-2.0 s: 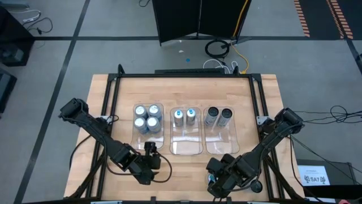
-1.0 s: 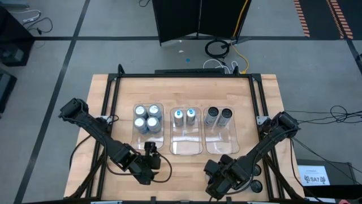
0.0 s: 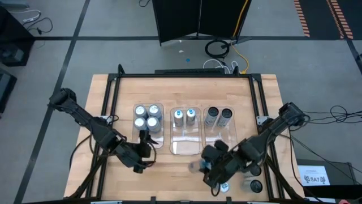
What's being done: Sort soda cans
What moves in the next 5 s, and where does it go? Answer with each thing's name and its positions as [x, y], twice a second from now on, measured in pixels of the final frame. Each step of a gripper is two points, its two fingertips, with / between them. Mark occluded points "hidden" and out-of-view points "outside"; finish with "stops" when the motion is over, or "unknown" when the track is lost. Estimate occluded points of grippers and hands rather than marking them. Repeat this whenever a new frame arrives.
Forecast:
slim can with white and blue top: [200, 166] hidden hidden hidden hidden [178, 128] stops
robot's left gripper: [159, 144]/[156, 161] [155, 142]/[153, 158] [157, 138]/[154, 155] [157, 139]/[154, 156] [157, 139]/[154, 155] [157, 140]/[153, 156] [155, 131]/[152, 147] [148, 120]/[145, 135] [144, 113]/[144, 126] stops
robot's right gripper: [200, 169]/[203, 159] [185, 134]/[190, 125] [179, 128]/[183, 120] [176, 128]/[180, 121] [175, 129]/[181, 120] [177, 127]/[183, 118] [186, 132]/[191, 122] [193, 137]/[198, 126] [198, 143]/[203, 131] [201, 152]/[205, 140] [203, 157]/[208, 145]

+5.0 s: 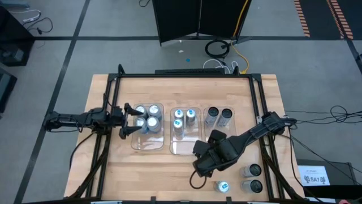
robot's right gripper: [203, 157]/[208, 145] [214, 166]/[220, 154] [222, 180]/[230, 172] [220, 186]/[229, 178] [219, 188]/[227, 179] [217, 192]/[225, 183] stops

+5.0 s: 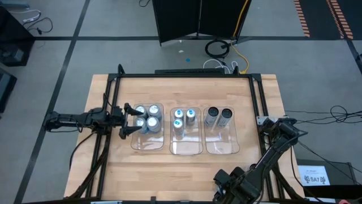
slim can with white and blue top: [222, 186] [222, 186] [219, 185] [205, 159] [194, 137] hidden hidden hidden hidden hidden [191, 128]
robot's right gripper: [218, 194]/[227, 181] [220, 191]/[226, 183] [218, 188]/[224, 180] [205, 162]/[211, 153] [195, 135]/[200, 127] [191, 129]/[196, 122] [189, 129]/[194, 122] [189, 130]/[194, 123] [189, 131]/[194, 123] [189, 132]/[197, 122] [196, 135]/[204, 124]

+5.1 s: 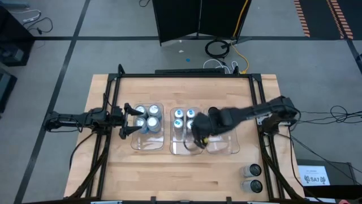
silver can with black top: [251, 171] [251, 171] [251, 171] [251, 171] [251, 171] [251, 170] [248, 167] [246, 163] [237, 153] [225, 137] hidden
robot's right gripper: [199, 136]/[207, 125] [222, 154]/[233, 144] [245, 156]/[258, 151] [245, 165]/[258, 160] [247, 174]/[260, 170] [247, 174]/[258, 170] [248, 174]/[258, 171] [251, 171]/[260, 166] [240, 156]/[248, 151] [223, 135]/[232, 130] [212, 134]/[220, 128]

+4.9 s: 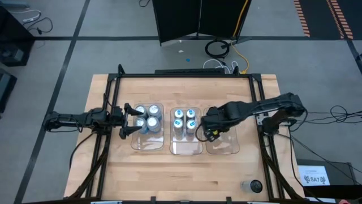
robot's right gripper: [215, 132]/[222, 126] [210, 132]/[217, 126] [211, 130]/[218, 124] [208, 128]/[216, 121] [208, 128]/[216, 121] [207, 128]/[217, 120] [207, 128]/[217, 119] [210, 134]/[221, 124] [230, 162]/[243, 151] [244, 181]/[258, 175] [244, 188]/[259, 183]

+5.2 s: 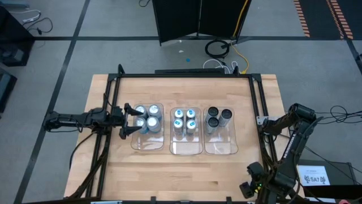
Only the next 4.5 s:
silver can with black top: [252, 186] [252, 186] [252, 186] [250, 186] [240, 168] [233, 144] [231, 132] [226, 130] [225, 128] [225, 127]
robot's right gripper: [246, 189]/[261, 183] [246, 192]/[260, 186] [248, 192]/[258, 188] [248, 195]/[257, 190] [236, 180]/[243, 174] [236, 144]/[244, 140] [231, 137]/[239, 132] [227, 133]/[235, 129] [223, 132]/[231, 129] [220, 132]/[229, 128]

